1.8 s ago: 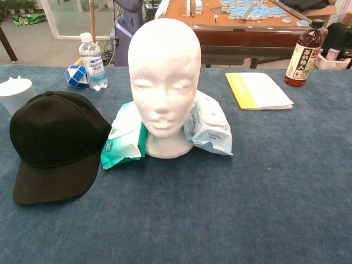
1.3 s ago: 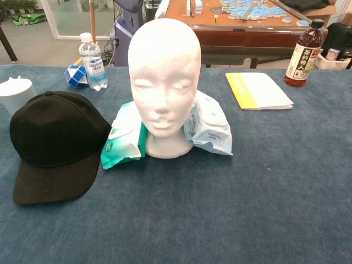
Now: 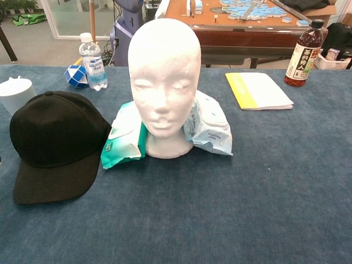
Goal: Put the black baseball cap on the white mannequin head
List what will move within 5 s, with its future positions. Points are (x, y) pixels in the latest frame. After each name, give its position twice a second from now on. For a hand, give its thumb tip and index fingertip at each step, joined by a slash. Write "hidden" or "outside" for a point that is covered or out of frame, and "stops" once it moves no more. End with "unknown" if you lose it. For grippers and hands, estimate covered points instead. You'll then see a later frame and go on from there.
black baseball cap: (57, 145) (57, 145) (57, 145) (57, 145) (57, 145) (57, 145) (58, 144) (60, 135) (64, 125) (67, 117) (68, 111)
five-fingered robot hand: outside (9, 216)/(0, 191) (14, 215)/(0, 197) (18, 214)/(0, 198) (23, 212)/(1, 197) (30, 212)/(6, 197) (35, 209)/(10, 194) (38, 194)/(19, 179) (41, 178)/(32, 160) (45, 164)/(43, 142) (41, 148)/(43, 138)

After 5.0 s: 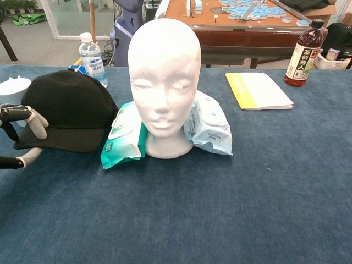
black baseball cap: (68, 111) (64, 102) (54, 87) (46, 80) (45, 62) (57, 37) (91, 23) (132, 16) (149, 13) (148, 18) (151, 33)
five-fingered robot hand: (41, 148)/(43, 138) (28, 127)/(30, 119) (7, 98)/(11, 91) outside outside outside outside outside outside outside outside

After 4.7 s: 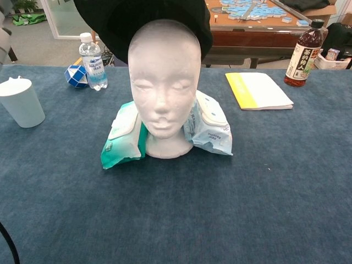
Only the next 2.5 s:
black baseball cap: (147, 22) (154, 41) (157, 49) stops
five-fingered robot hand: outside (114, 54)/(118, 46) (112, 63)/(119, 44) (108, 89)/(113, 39) (51, 102)/(56, 49) outside

